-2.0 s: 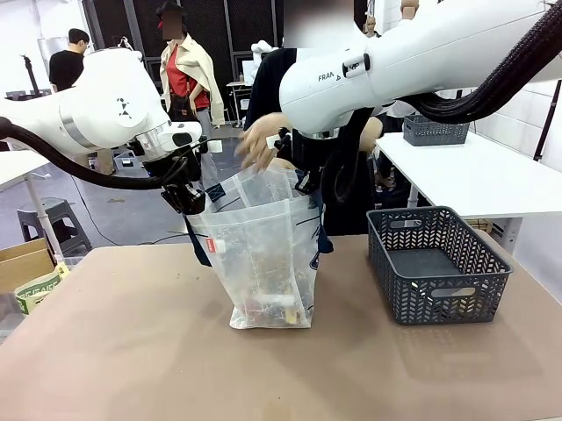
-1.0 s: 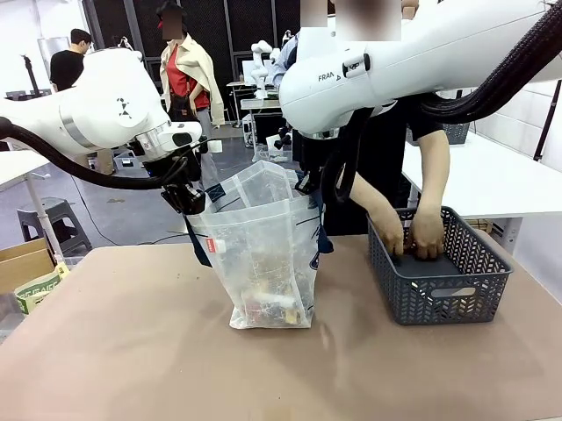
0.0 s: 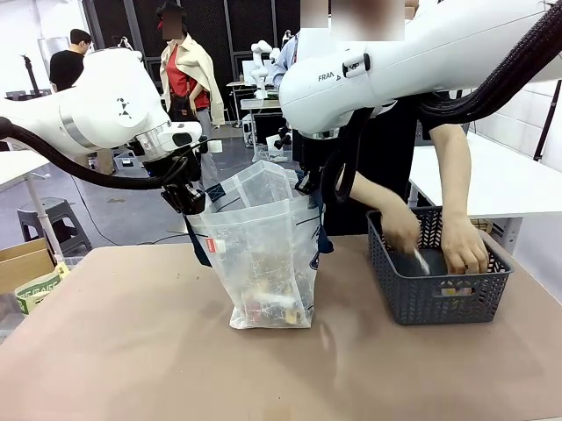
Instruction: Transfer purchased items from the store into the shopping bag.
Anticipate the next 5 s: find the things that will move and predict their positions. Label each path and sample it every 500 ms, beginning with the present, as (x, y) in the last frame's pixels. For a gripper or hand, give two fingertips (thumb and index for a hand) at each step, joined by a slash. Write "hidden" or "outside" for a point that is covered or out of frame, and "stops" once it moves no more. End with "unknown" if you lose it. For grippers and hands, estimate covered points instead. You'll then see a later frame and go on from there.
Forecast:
dark gray plastic basket: (436, 266) (436, 266) (436, 266) (436, 266) (436, 266) (436, 266) (436, 266) (436, 266) (436, 266) (439, 254) (452, 204)
white pen with black cap: (421, 261) (344, 227) (299, 275) (272, 303) stops
small yellow item: (451, 289) (385, 250) (309, 276) (263, 292) stops
hand on the left: (415, 246)/(409, 254) (332, 184)/(323, 190) (281, 175)/(268, 183) (262, 179)/(250, 188) outside outside outside outside (360, 201)/(356, 219) (382, 208)/(372, 237) (388, 179)/(389, 209)
hand on the right: (450, 276)/(459, 282) (389, 196)/(393, 214) (317, 154)/(312, 181) (321, 145)/(317, 168) (394, 196)/(399, 206) (399, 225)/(404, 235) (398, 225)/(404, 235) (393, 224)/(400, 234) (394, 203)/(405, 225) (404, 203)/(410, 216) (406, 172)/(416, 184)

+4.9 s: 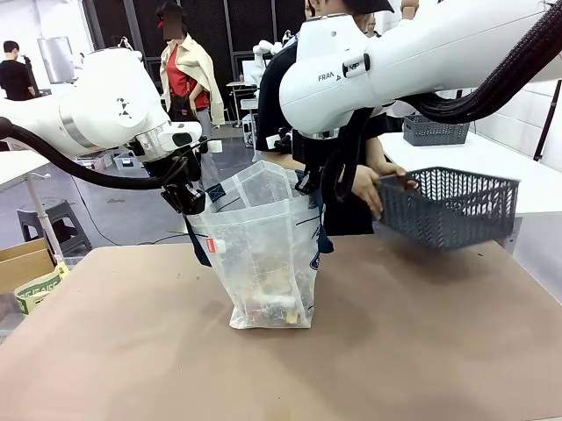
translucent shopping bag with navy handles: (263, 246) (266, 245) (270, 244) (273, 242) (276, 244) (277, 245) stops
dark gray plastic basket: (448, 207) (466, 192) (485, 178) (503, 163) (507, 165) stops
white pen with black cap: (272, 303) (275, 303) (278, 302) (281, 301) stops
hand on the left: (381, 180)/(382, 211) (414, 173)/(418, 199) (446, 167)/(453, 186) (479, 160)/(489, 173) (484, 163)/(494, 175) (471, 156)/(482, 169) (382, 224)/(379, 234) (368, 242)/(361, 251) (377, 243)/(370, 252) stops
hand on the right: (402, 174)/(413, 186) (421, 165)/(429, 176) (440, 156)/(444, 165) (458, 146)/(460, 155) (462, 149)/(464, 157) (444, 144)/(443, 154) outside outside outside outside outside
robot's left gripper: (201, 230)/(200, 230) (202, 229)/(201, 229) (211, 220)/(211, 220) (216, 220)/(216, 220) (223, 219)/(222, 219) (229, 219)/(229, 219) (238, 217)/(238, 218) (251, 216)/(251, 216) (252, 218)/(251, 218) (255, 219)/(255, 219) (258, 219)/(257, 219)
robot's right gripper: (319, 212)/(319, 212) (319, 212)/(319, 212) (324, 209)/(323, 209) (325, 209)/(325, 209) (319, 212)/(319, 212) (315, 212)/(315, 212) (315, 211)/(314, 211) (304, 212)/(304, 212) (301, 211)/(301, 211) (299, 212)/(299, 212) (296, 211)/(295, 211)

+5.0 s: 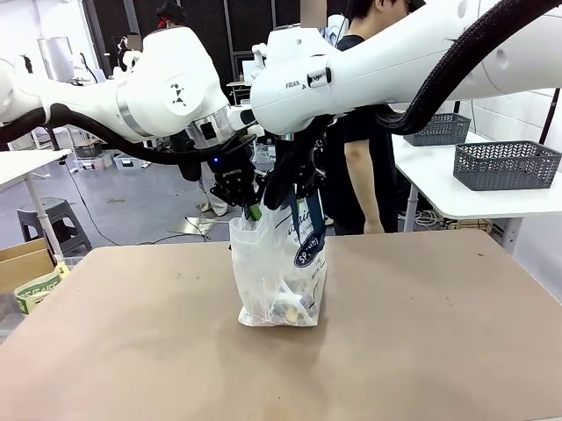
dark gray plastic basket: (436, 129) (435, 131) (443, 140) (465, 145) stops
hand on the left: (381, 243)/(374, 253) (378, 243)/(371, 253) (380, 243)/(373, 253) (382, 243)/(375, 253) (383, 243)/(376, 253) (381, 243)/(374, 253) (375, 243)/(368, 253) (369, 243)/(362, 253) (368, 243)/(361, 253) outside outside
hand on the right: outside outside (431, 133)/(426, 141) (450, 138)/(446, 146) (452, 132)/(447, 145) outside outside outside outside outside outside
robot's left gripper: (258, 219)/(257, 219) (269, 215)/(255, 217) (281, 203)/(250, 214) (285, 199)/(250, 213) (287, 207)/(251, 219) (281, 218)/(243, 223) (277, 223)/(249, 225) (271, 222)/(260, 223) (266, 220)/(265, 220) stops
robot's right gripper: (296, 211)/(295, 211) (295, 208)/(295, 208) (297, 208)/(296, 208) (296, 209)/(296, 209) (293, 212)/(292, 212) (291, 212)/(291, 212) (292, 211)/(291, 211) (291, 211)/(291, 211) (291, 210)/(290, 209) (291, 207)/(290, 207) (311, 195)/(291, 189)

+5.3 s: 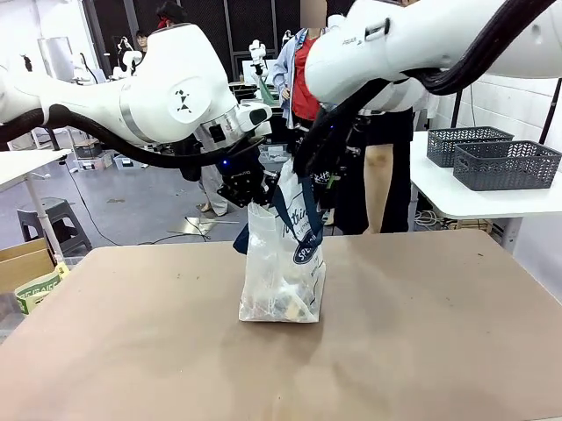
translucent shopping bag with navy handles: (282, 244) (282, 244) (282, 244) (282, 244) (282, 244) (281, 241) (221, 206) (172, 196) (128, 196) (102, 210) (115, 213)
white pen with black cap: (284, 298) (284, 298) (284, 298) (284, 298) (284, 298) (283, 296) (212, 255) (161, 248) (117, 251) (95, 266) (103, 269)
robot's left gripper: (266, 220)/(265, 220) (266, 220)/(265, 220) (266, 220)/(265, 220) (266, 220)/(265, 220) (266, 220)/(265, 220) (263, 217)/(262, 217) (203, 172)/(203, 172) (146, 150)/(145, 150) (90, 156)/(89, 156) (71, 172)/(70, 172) (81, 175)/(79, 175)
robot's right gripper: (326, 186)/(296, 173) (332, 160)/(299, 136) (349, 165)/(324, 152) (359, 187)/(342, 186) (359, 182)/(342, 179) stops

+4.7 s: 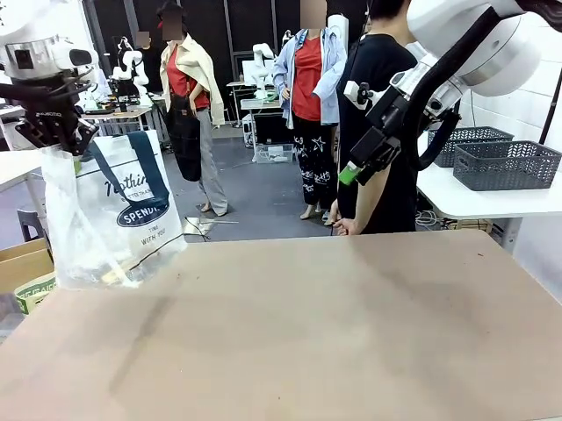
translucent shopping bag with navy handles: (112, 211) (118, 214) (109, 210) (73, 238) (78, 249) (80, 253) stops
white pen with black cap: (104, 268) (102, 269) (109, 261) (71, 287) (78, 299) (82, 303) stops
robot's left gripper: (75, 172)/(74, 172) (88, 177)/(87, 176) (71, 187)/(70, 187) (44, 209)/(43, 209) (43, 220)/(42, 220) (48, 227)/(47, 227) (47, 227)/(46, 227) (54, 226)/(42, 228) (67, 219)/(34, 225) (75, 196)/(32, 202) (114, 177)/(80, 178)

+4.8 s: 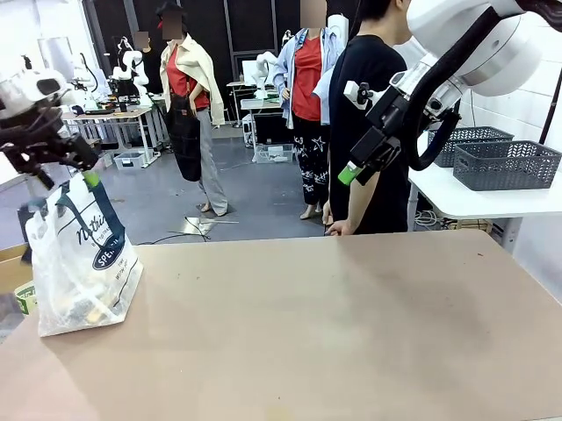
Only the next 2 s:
robot's left gripper: (91, 187)/(50, 190) (147, 165)/(124, 167) (166, 160)/(163, 164) (154, 180)/(160, 175) (154, 182)/(160, 177)

